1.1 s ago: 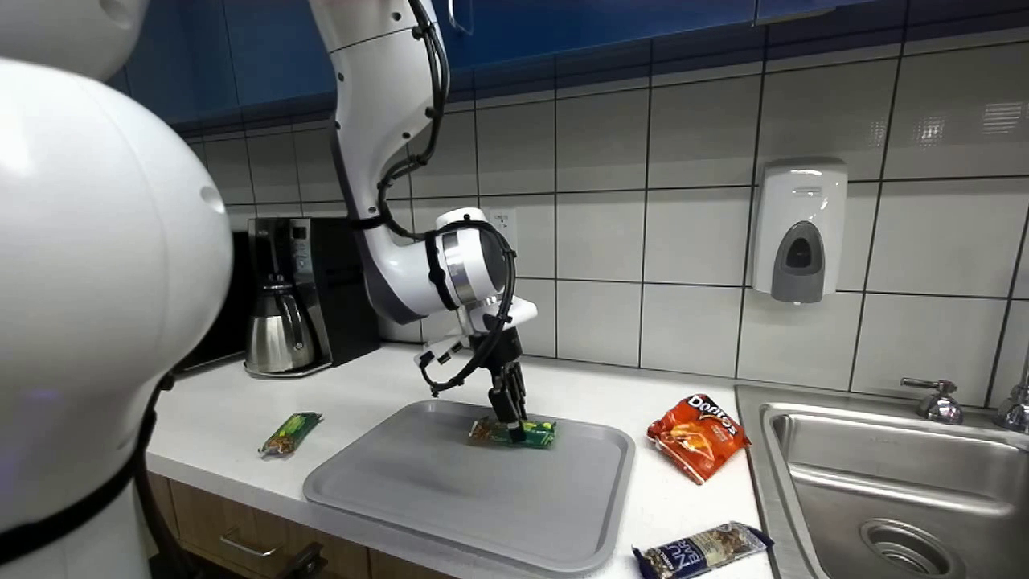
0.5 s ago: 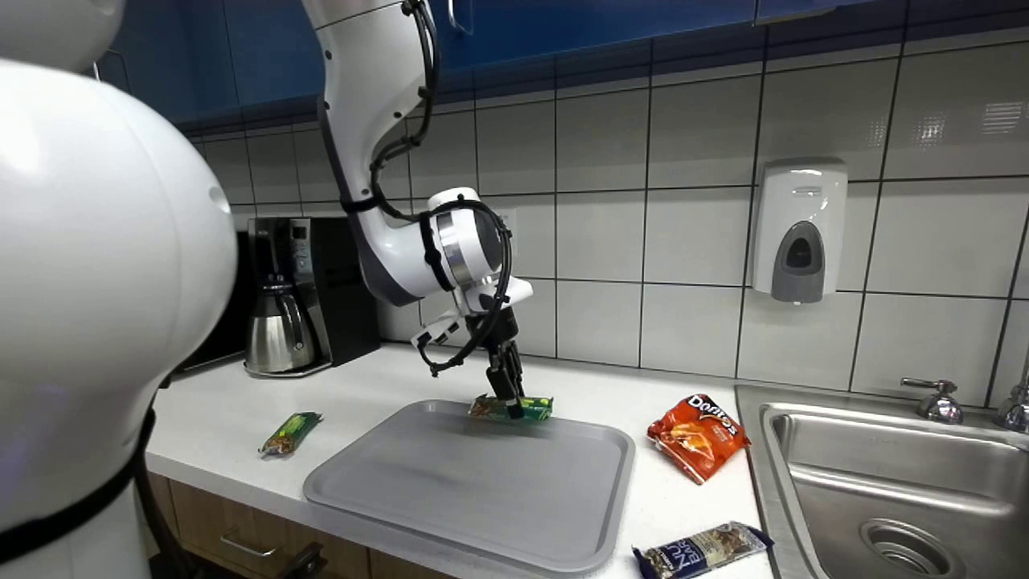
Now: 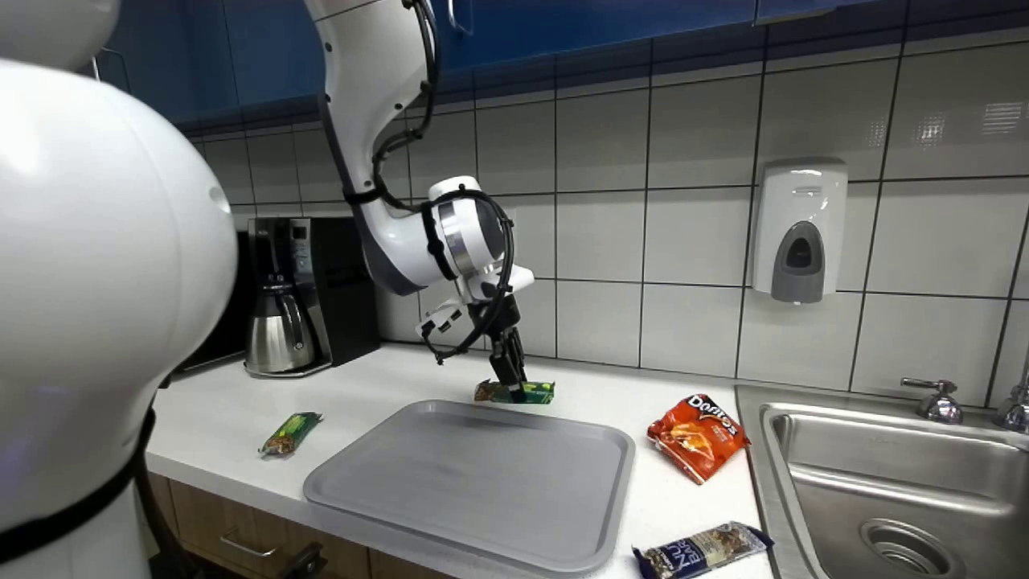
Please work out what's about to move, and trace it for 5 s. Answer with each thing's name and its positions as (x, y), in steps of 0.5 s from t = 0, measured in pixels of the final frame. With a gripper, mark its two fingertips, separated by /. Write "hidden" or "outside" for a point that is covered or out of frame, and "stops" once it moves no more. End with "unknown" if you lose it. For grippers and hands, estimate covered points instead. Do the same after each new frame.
gripper: (521, 401)/(522, 390) (525, 392)/(526, 381) (527, 392)/(527, 382) (530, 398)/(530, 388) (532, 401)/(531, 391) (533, 406)/(531, 394) (532, 402)/(529, 381) (531, 397)/(527, 376) (525, 391)/(521, 369) (521, 385)/(517, 363) (517, 382)/(513, 359)

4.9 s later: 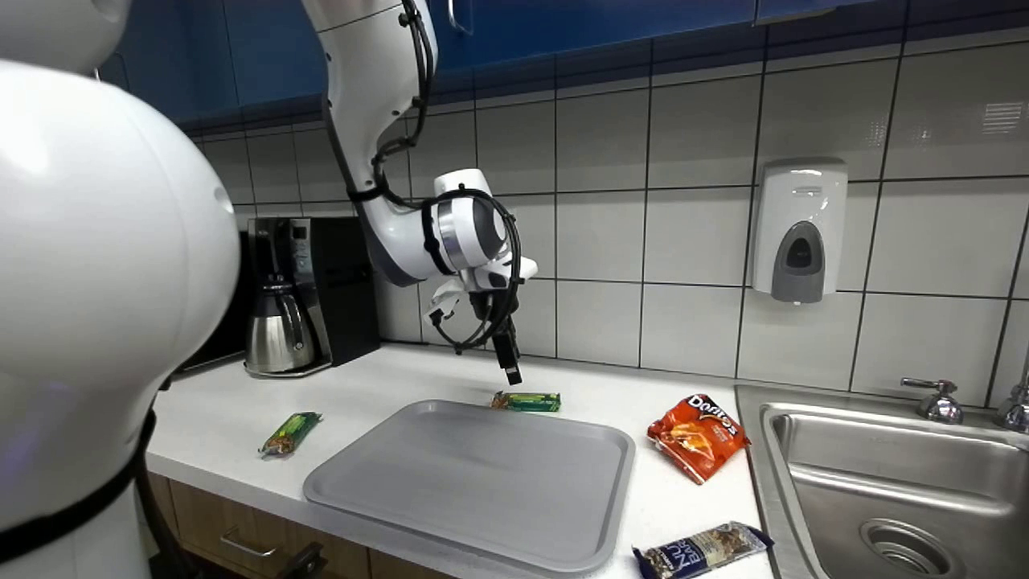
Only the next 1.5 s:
gripper: (518, 382)/(513, 359) (512, 380)/(506, 358) (506, 379)/(499, 356) (492, 377)/(485, 352)

